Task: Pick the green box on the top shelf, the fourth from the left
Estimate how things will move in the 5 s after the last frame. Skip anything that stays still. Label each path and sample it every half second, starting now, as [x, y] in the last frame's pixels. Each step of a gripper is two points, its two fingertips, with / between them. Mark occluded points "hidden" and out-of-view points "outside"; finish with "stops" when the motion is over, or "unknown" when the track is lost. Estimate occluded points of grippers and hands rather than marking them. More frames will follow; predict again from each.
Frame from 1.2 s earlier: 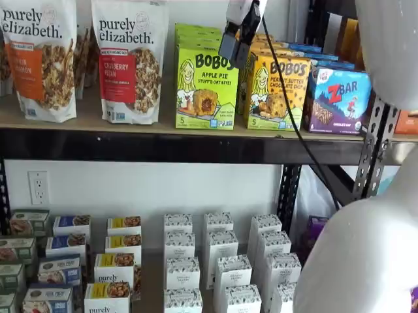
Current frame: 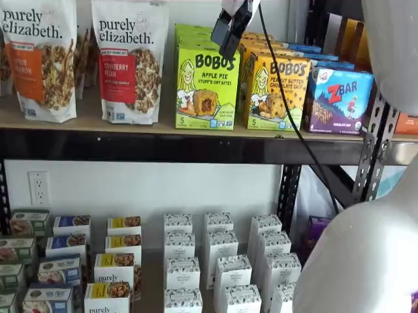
black two-finger gripper: [226, 58]/[216, 42] [223, 56]/[214, 40] [221, 57]/[213, 40] [220, 61]/[213, 43] [220, 67]/[214, 47] [220, 72]/[214, 52] [218, 77]/[213, 57] [215, 79]/[211, 61] [213, 79]/[210, 64] [213, 78]/[210, 68] [214, 75]/[211, 65]

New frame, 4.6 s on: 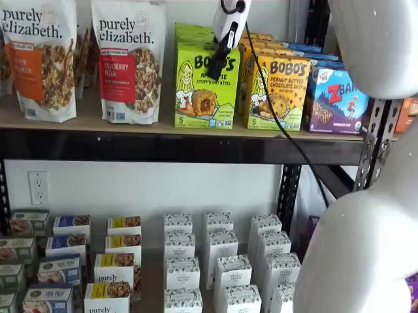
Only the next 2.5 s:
green Bobo's apple pie box: [206, 86] [208, 85] [208, 83] [211, 78] [215, 74] [219, 86]
black two-finger gripper: [213, 78]/[210, 68] [214, 74]/[211, 65] [214, 70]/[212, 61] [217, 63]/[214, 53] [221, 59]/[218, 50] [225, 70]/[221, 60]

